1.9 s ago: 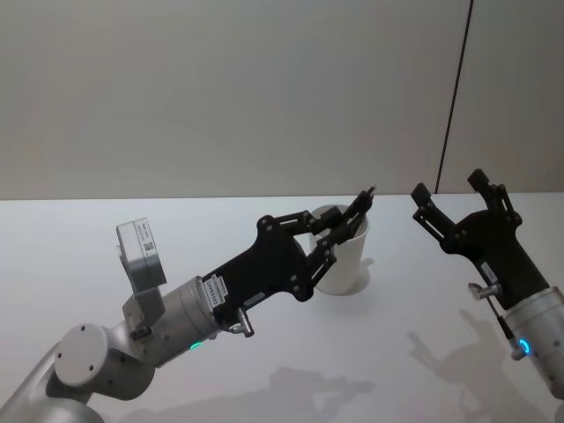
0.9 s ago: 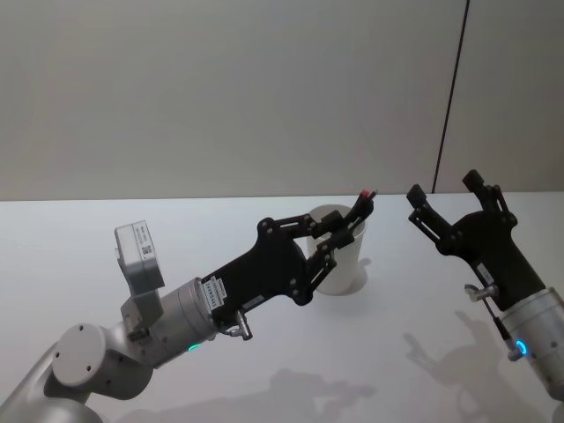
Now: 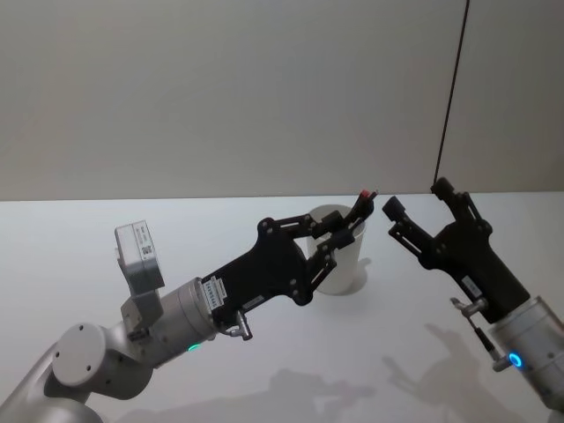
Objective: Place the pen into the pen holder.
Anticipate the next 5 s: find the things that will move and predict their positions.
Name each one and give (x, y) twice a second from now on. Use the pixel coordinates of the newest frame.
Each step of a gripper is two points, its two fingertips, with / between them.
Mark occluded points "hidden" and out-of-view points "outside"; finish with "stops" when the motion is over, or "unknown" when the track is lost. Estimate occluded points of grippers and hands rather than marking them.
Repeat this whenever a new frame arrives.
right gripper: (389, 201)/(439, 182) (368, 204)/(413, 183) (365, 210)/(407, 188) (364, 219)/(404, 193) (371, 222)/(410, 197) (373, 226)/(409, 198) (371, 218)/(404, 192) (368, 207)/(397, 184) (356, 202)/(384, 182) (342, 200)/(369, 182) (334, 200)/(360, 182)

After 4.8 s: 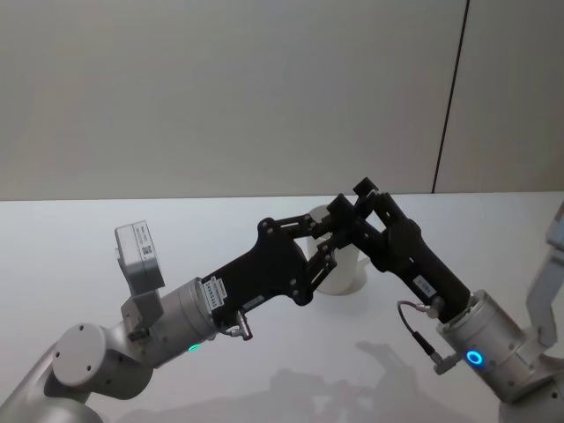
left gripper: (340, 216)/(352, 235) (343, 216)/(354, 235) (342, 216)/(354, 235) (340, 216)/(352, 235) (340, 216)/(352, 235) (340, 216)/(352, 235) (340, 216)/(352, 234) (341, 215)/(353, 235) (343, 210)/(360, 241) (338, 199)/(367, 251) (330, 194)/(367, 257)
right gripper: (334, 200)/(360, 182) (334, 201)/(360, 183) (335, 203)/(362, 185) (337, 205)/(363, 187) (343, 202)/(361, 189) (348, 201)/(360, 193) (348, 201)/(359, 194) (348, 200)/(359, 193) (352, 199)/(363, 192) stops

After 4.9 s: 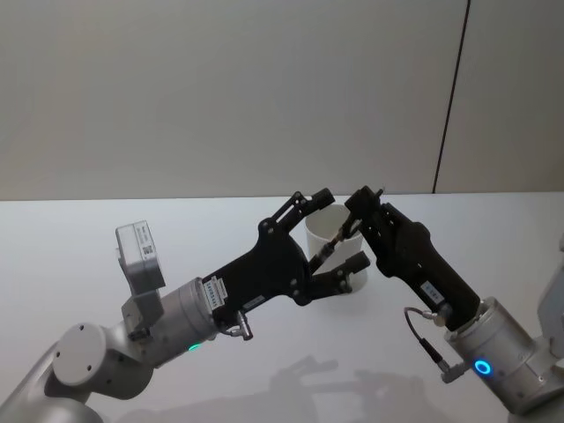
black ballpoint pen: (343, 232) (355, 230) (380, 219) (395, 198) (395, 182) (388, 176) (381, 176) (370, 186) (349, 216) (327, 248) (327, 248)
right gripper: (351, 197)/(361, 189) (366, 192)/(377, 185) (388, 179)/(402, 172) (401, 159)/(416, 152) (397, 144)/(413, 137) (387, 138)/(404, 130) (378, 137)/(394, 130) (367, 139)/(382, 132) (353, 143)/(378, 133) (341, 147)/(384, 130) (337, 149)/(388, 129)

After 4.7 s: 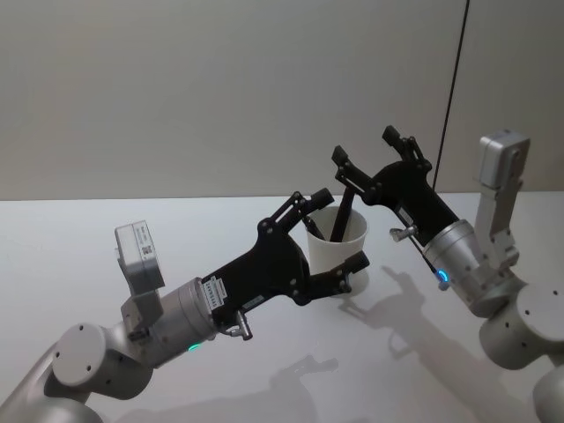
left gripper: (330, 194)/(367, 257) (330, 194)/(367, 257) (330, 194)/(367, 257) (332, 193)/(368, 256) (325, 193)/(364, 250) (312, 194)/(356, 243) (299, 195)/(349, 236) (282, 197)/(336, 230) (257, 198)/(315, 228) (234, 198)/(293, 226) (235, 198)/(294, 226)
right gripper: (337, 149)/(388, 129) (337, 149)/(389, 129) (337, 149)/(389, 129) (342, 151)/(393, 131) (360, 169)/(414, 149) (386, 197)/(443, 178) (413, 224)/(471, 206) (432, 246)/(493, 228) stops

